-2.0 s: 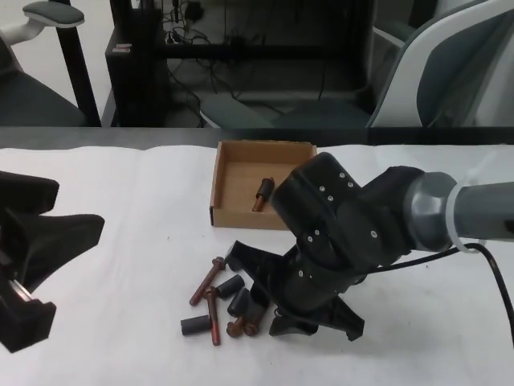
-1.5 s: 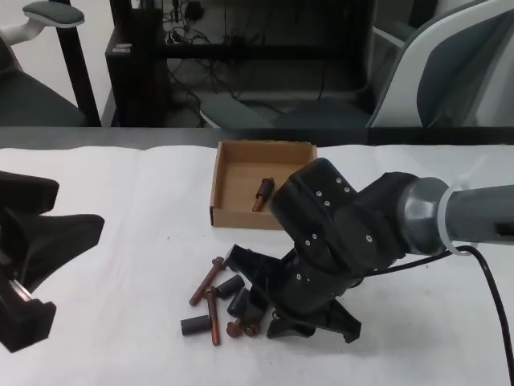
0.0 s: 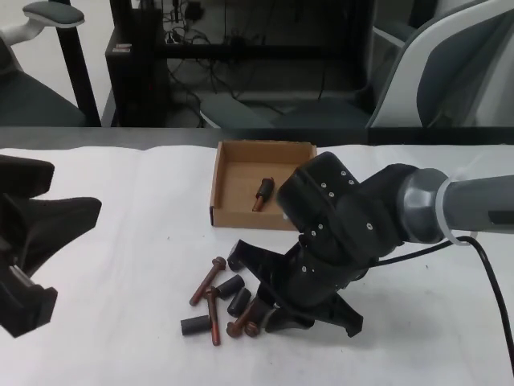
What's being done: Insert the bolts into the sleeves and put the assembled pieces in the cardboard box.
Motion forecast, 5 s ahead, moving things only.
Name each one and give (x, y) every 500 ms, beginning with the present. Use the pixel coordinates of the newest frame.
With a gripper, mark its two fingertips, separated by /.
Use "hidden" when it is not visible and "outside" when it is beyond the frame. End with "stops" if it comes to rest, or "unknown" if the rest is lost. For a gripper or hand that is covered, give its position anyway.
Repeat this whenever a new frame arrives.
rusty bolt: (260, 314) (268, 318) (273, 327) (283, 337) (286, 328) (289, 319) stops
robot's right gripper: (253, 319)/(272, 330) (262, 327)/(270, 331) (254, 314)/(262, 317) (311, 366)/(317, 361) (334, 352)/(330, 344) (303, 310)/(296, 304) (316, 323)/(278, 293) (298, 320)/(274, 271) (252, 287)/(304, 274) (253, 300)/(302, 327) (280, 284)/(308, 302)

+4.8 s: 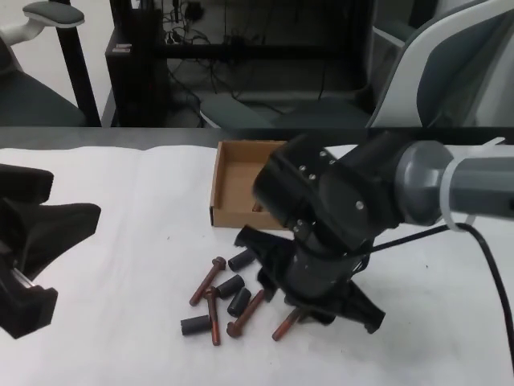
rusty bolt: (291, 319) (291, 319) (291, 319) (291, 319) (292, 320) (292, 308) (289, 280) (311, 287) (349, 320) (374, 354) (375, 354)
robot's left gripper: (40, 185)/(86, 220) (40, 184)/(86, 220) (40, 184)/(86, 220) (40, 184)/(86, 220) (40, 183)/(86, 221) (40, 183)/(86, 222) (91, 254)/(120, 297) (150, 280)/(158, 329) (182, 281)/(186, 322) (181, 304)/(183, 342) (188, 323)/(190, 360)
robot's right gripper: (273, 296)/(306, 317) (279, 290)/(306, 308) (277, 304)/(304, 322) (283, 300)/(308, 318) (297, 307)/(305, 313) (294, 304)/(303, 308) (286, 263)/(296, 266) (307, 257)/(316, 255) (336, 304)/(345, 302) (370, 347)/(379, 344) (363, 343)/(371, 340)

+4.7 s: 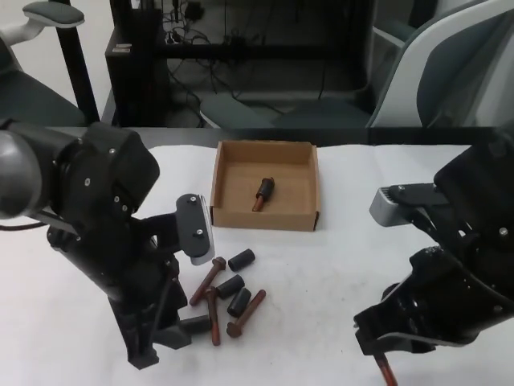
rusty bolt: (378, 355) (373, 354) (370, 353) (369, 352) (367, 350) (346, 291) (323, 220) (291, 171) (267, 149) (258, 139) (255, 135)
black sleeve: (195, 326) (198, 323) (200, 322) (199, 321) (192, 324) hidden hidden hidden hidden (238, 202) (238, 191)
robot's left gripper: (182, 306)/(184, 344) (190, 323)/(192, 360) (193, 317)/(198, 352) (202, 305)/(209, 338) (190, 321)/(193, 336) (195, 265)/(201, 282) (197, 241)/(206, 262) (219, 242)/(231, 253) (237, 209)/(250, 217) (235, 199)/(248, 207) (234, 189)/(248, 196)
robot's right gripper: (367, 343)/(375, 340) (363, 342)/(371, 340) (362, 343)/(370, 340) (361, 344)/(369, 341) (358, 340)/(366, 338) (351, 287)/(359, 286) (310, 184)/(317, 187) (297, 146)/(304, 149) (262, 128)/(268, 133) (260, 122)/(266, 127) (255, 120)/(261, 125)

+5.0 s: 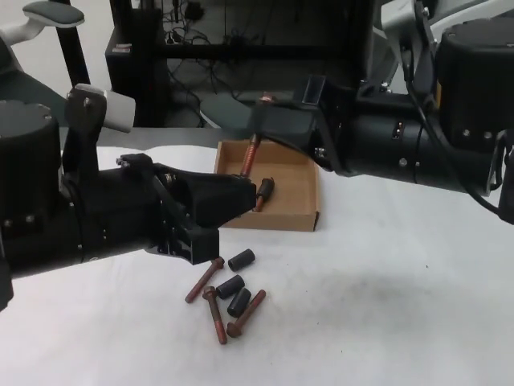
rusty bolt: (255, 135) (244, 135) (245, 136) (242, 144) (239, 143) (240, 149) (236, 164) (229, 175) (222, 182) (197, 181) (218, 173)
black sleeve: (238, 191) (236, 195) (234, 192) hidden hidden hidden hidden hidden hidden (196, 170) (222, 161)
robot's left gripper: (234, 189)/(248, 196) (232, 191)/(246, 198) (231, 190)/(245, 197) (228, 179)/(242, 186) (221, 173)/(236, 179) (224, 178)/(238, 184) (229, 182)/(242, 189) (223, 177)/(237, 184) (221, 170)/(235, 176) (192, 175)/(206, 183) (224, 171)/(236, 176)
robot's right gripper: (255, 120)/(261, 125) (245, 122)/(251, 126) (245, 120)/(252, 124) (239, 127)/(246, 129) (238, 128)/(246, 129) (238, 138)/(246, 138) (230, 163)/(238, 163) (201, 158)/(245, 165) (205, 127)/(248, 140) (257, 174)/(300, 181) (355, 298)/(404, 282)

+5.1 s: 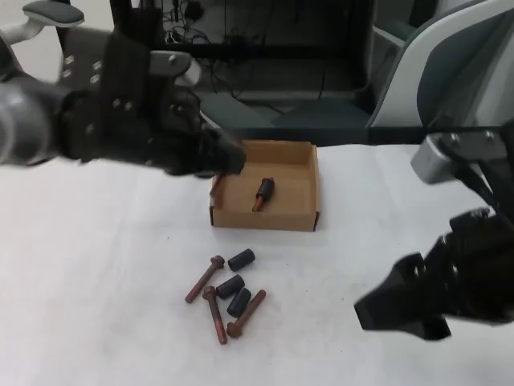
rusty bolt: (224, 171) (247, 142) (250, 175) (243, 194) (240, 198) stops
black sleeve: (229, 159) (251, 134) (255, 166) (245, 190) (241, 195) stops
robot's left gripper: (231, 155)/(243, 159) (255, 135)/(266, 137) (257, 169)/(269, 171) (243, 183)/(272, 190) (229, 148)/(261, 159) (188, 174)/(224, 190) (129, 227)/(169, 252) (109, 237)/(151, 267) (86, 242)/(131, 274) (62, 223)/(110, 261) (47, 215)/(97, 256)
robot's right gripper: (366, 314)/(414, 295) (381, 366)/(427, 342) (381, 367)/(425, 340) (381, 367)/(425, 340) (381, 367)/(425, 340) (378, 362)/(426, 344) (352, 318)/(402, 318) (335, 286)/(384, 293) (280, 287)/(326, 310) (220, 299)/(248, 317) (227, 323)/(256, 339)

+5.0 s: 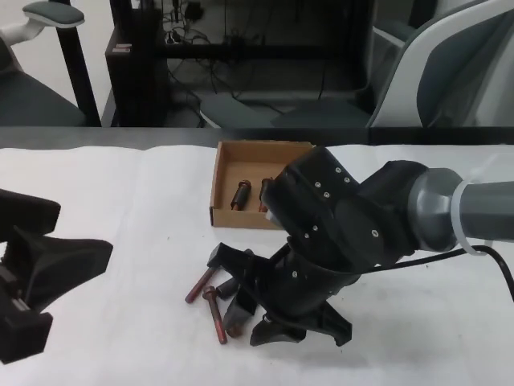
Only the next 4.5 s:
rusty bolt: (247, 314) (247, 314) (247, 314) (247, 314) (247, 314) (247, 314) (246, 315) (263, 315) (294, 313) (312, 295)
robot's left gripper: (47, 215)/(97, 256) (47, 215)/(96, 256) (47, 215)/(96, 256) (48, 201)/(99, 242) (48, 201)/(99, 242) (48, 200)/(98, 241) (45, 197)/(95, 241) (37, 193)/(88, 238) stops
robot's right gripper: (227, 323)/(256, 339) (232, 312)/(270, 337) (236, 311)/(272, 339) (228, 305)/(257, 327) (235, 312)/(261, 332) (235, 317)/(260, 336) (231, 316)/(254, 334) (234, 326)/(242, 332) (264, 353)/(273, 355) (320, 306)/(325, 300)

